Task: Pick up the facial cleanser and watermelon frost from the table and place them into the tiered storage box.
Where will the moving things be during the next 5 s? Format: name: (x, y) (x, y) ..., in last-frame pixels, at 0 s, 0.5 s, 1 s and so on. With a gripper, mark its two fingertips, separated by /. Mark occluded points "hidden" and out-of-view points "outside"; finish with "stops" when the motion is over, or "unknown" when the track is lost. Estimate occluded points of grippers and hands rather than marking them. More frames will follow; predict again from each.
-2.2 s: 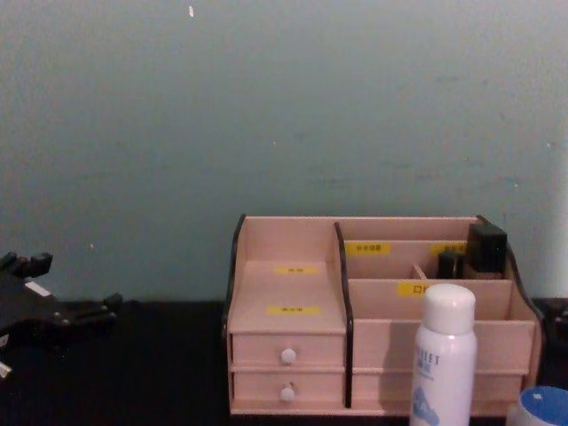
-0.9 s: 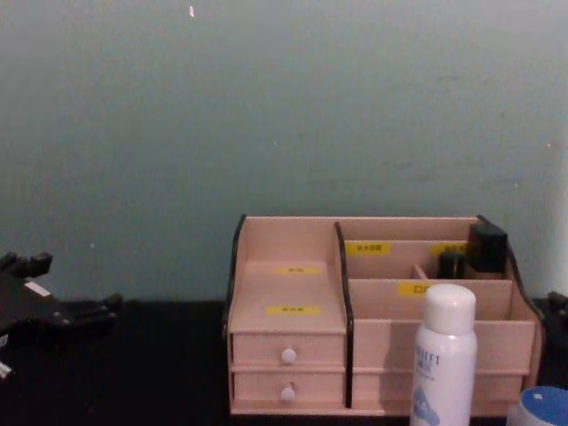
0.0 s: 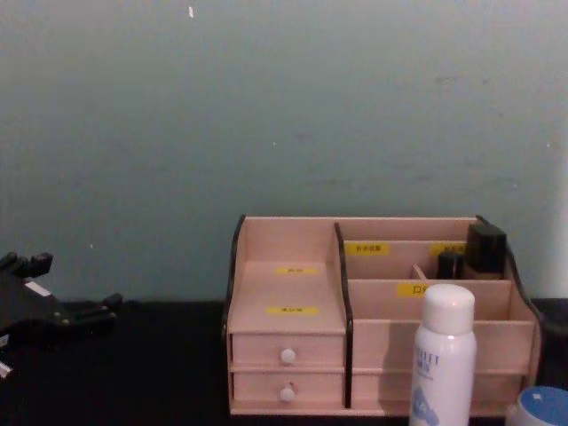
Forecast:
white spray bottle: (445, 375) (445, 375) (445, 375) (445, 375) (445, 375) (447, 373) (449, 371) (456, 351) (456, 250) (438, 191) (421, 186)
right gripper: (541, 331)/(566, 291) (481, 375)/(536, 321) (444, 389)/(498, 339) (419, 385)/(472, 342) (415, 384)/(467, 343) (420, 378)/(461, 347) (423, 375)/(462, 348) (431, 352)/(472, 327) (433, 246)/(477, 231) (415, 187)/(457, 178) (399, 182)/(437, 174)

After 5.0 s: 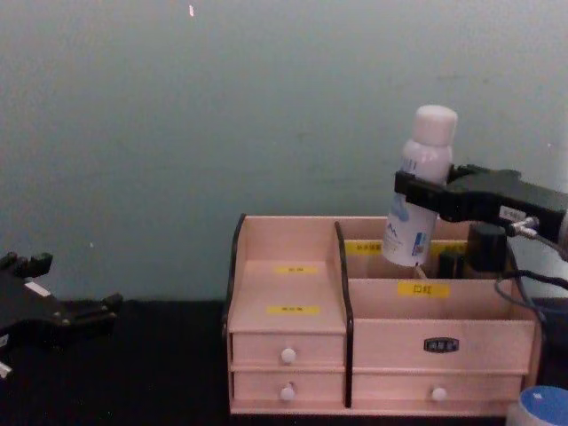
white spray bottle: (420, 186) (400, 200) (399, 220) (399, 241) (397, 247) (395, 249) stops
right gripper: (398, 182)/(436, 174) (380, 195)/(415, 185) (379, 218)/(415, 207) (378, 240)/(414, 228) (376, 243)/(417, 229) (373, 241)/(421, 225) (380, 233)/(434, 215) (436, 216)/(491, 197) (513, 258)/(566, 233) outside (548, 410)/(566, 359)

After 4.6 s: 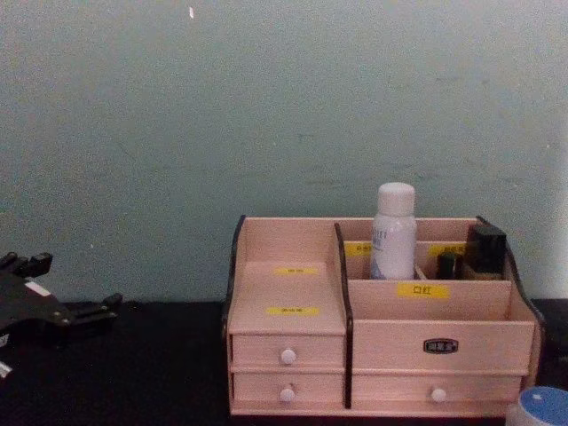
clear cream jar with blue lid: (542, 424) (542, 424) (542, 424) (542, 424) (542, 424) (543, 424) (543, 423) (542, 420) (516, 395) (457, 345) (384, 301)
right gripper: outside (548, 410)/(566, 359) (538, 424)/(566, 377) (534, 424)/(566, 383) (532, 424)/(566, 388) (534, 424)/(566, 396) (536, 424)/(566, 399) (535, 421)/(566, 394) (509, 392)/(543, 365) (447, 337)/(480, 309) (371, 290)/(405, 266)

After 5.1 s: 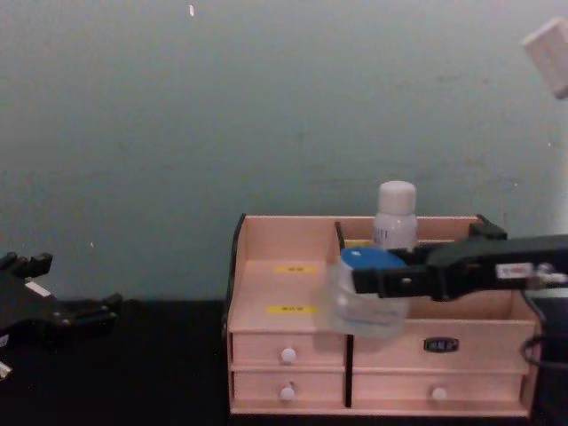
clear cream jar with blue lid: (368, 292) (313, 281) (304, 276) (300, 273) (300, 276) (299, 281) stops
right gripper: (355, 281)/(389, 258) (301, 268)/(335, 248) (291, 263)/(325, 245) (286, 260)/(320, 243) (284, 260)/(323, 242) (282, 261)/(326, 240) (297, 250)/(341, 228) (378, 259)/(416, 234) outside outside outside

